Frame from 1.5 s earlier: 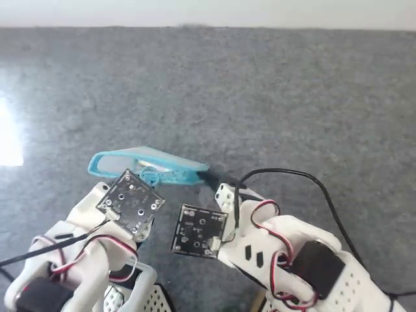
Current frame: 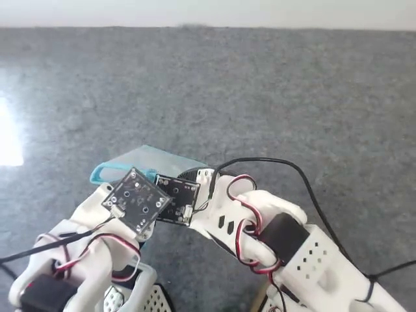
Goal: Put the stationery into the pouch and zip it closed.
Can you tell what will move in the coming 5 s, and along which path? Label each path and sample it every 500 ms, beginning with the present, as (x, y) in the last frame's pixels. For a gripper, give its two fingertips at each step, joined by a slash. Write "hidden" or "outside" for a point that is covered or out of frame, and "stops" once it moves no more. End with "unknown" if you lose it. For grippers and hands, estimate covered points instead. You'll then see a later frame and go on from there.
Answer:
translucent blue zip pouch: (150, 172) (148, 170) (146, 169) (146, 164) (150, 148) (155, 131) (151, 122) (144, 125) (150, 128) (158, 124) (136, 123)
left gripper: (148, 178)/(153, 181) (119, 172)/(124, 174) (90, 166)/(96, 167) (74, 158)/(84, 160) (112, 144)/(138, 153) (150, 130)/(193, 146) (152, 120)/(199, 134) (146, 133)/(193, 144) (159, 143)/(204, 157) (184, 139)/(228, 162) (127, 129)/(179, 136)
right gripper: (170, 184)/(173, 181) (169, 184)/(172, 182) (168, 185)/(171, 182) (175, 182)/(178, 179) (209, 163)/(213, 160) (243, 144)/(247, 142) (261, 151)/(265, 149) (276, 170)/(281, 168) (275, 182)/(281, 181) (275, 189)/(280, 187) (274, 191)/(279, 189)

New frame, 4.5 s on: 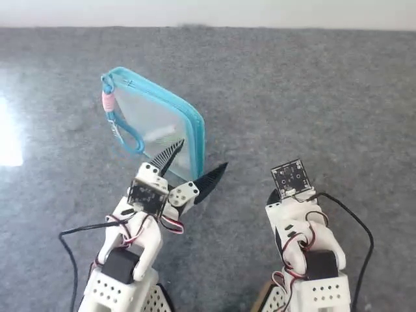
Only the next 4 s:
translucent blue zip pouch: (158, 124) (136, 123) (116, 116) (203, 156) (202, 170) stops
left gripper: (184, 139)/(228, 162) (127, 129)/(179, 136) (124, 130)/(151, 130) (196, 168)/(210, 183) (180, 167)/(197, 185) (157, 169)/(164, 172) (147, 181)/(153, 184) (155, 184)/(159, 187) (155, 184)/(159, 187)
right gripper: (275, 189)/(280, 187) (274, 191)/(279, 189) (273, 193)/(278, 191) (273, 193)/(278, 191) (273, 193)/(278, 191) (273, 197)/(278, 195) (280, 205)/(286, 203) (307, 208)/(313, 207) (306, 208)/(312, 207)

